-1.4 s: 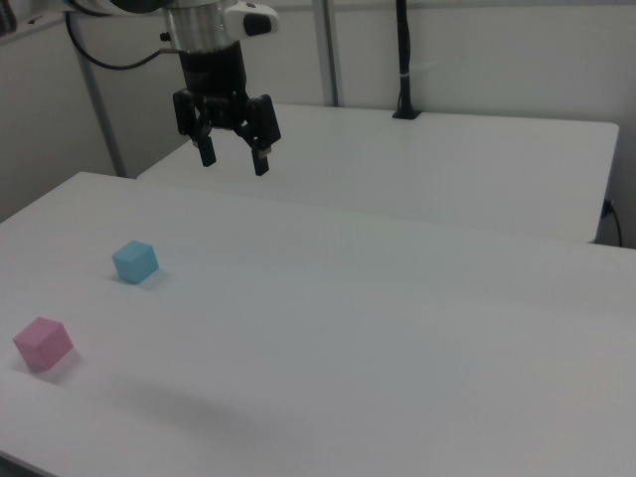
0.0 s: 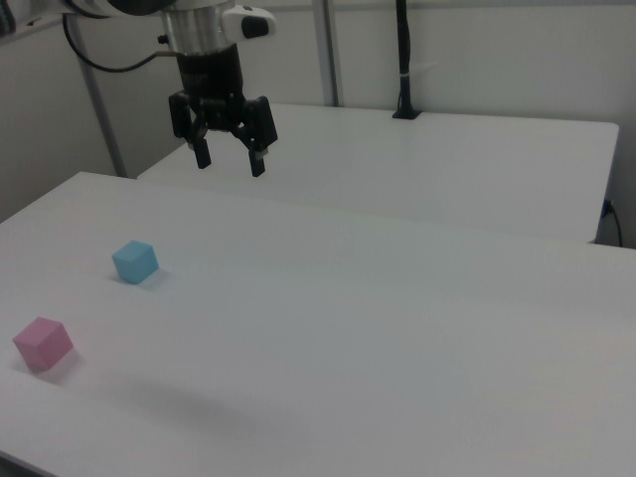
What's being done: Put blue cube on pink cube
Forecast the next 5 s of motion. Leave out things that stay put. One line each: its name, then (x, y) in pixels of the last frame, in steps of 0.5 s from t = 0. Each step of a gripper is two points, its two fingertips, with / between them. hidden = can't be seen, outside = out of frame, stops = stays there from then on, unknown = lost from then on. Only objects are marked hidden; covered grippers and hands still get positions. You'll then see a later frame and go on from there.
blue cube: (135, 262) (135, 262) (135, 262) (135, 262) (135, 262) (135, 262) (135, 262) (137, 256) (139, 250) (134, 231) (104, 165)
gripper: (258, 175)/(208, 168) (209, 166)/(164, 159) (153, 158)/(118, 150) (132, 158)/(98, 149) (135, 188)/(103, 180) (151, 241)/(121, 232) (143, 252)/(114, 244) (152, 264)/(123, 258) (150, 264)/(131, 259) (145, 233)/(126, 228) (112, 170)/(93, 166)

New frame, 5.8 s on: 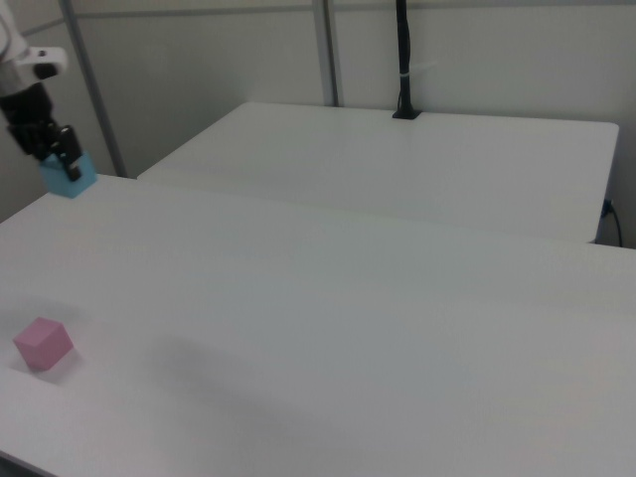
blue cube: (68, 173) (13, 205) (4, 238) (9, 270) (14, 303) (18, 307) (22, 311) (25, 314) (27, 316) stops
gripper: (74, 180)/(53, 175) (1, 212)/outside outside (8, 295)/outside (18, 307)/outside (20, 308)/outside (29, 315)/(7, 310) (33, 320)/(11, 315) (35, 322)/(13, 316) (38, 320)/(10, 313) (43, 312)/(9, 302)

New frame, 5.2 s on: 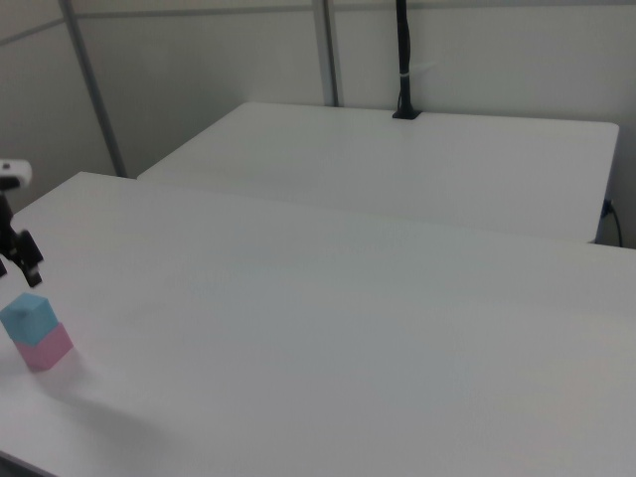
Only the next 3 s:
gripper: (36, 287)/(2, 278) outside (58, 167)/(16, 162) (157, 178)/(114, 171) (194, 189)/(152, 183) (213, 192)/(172, 187) (210, 187)/(169, 179)

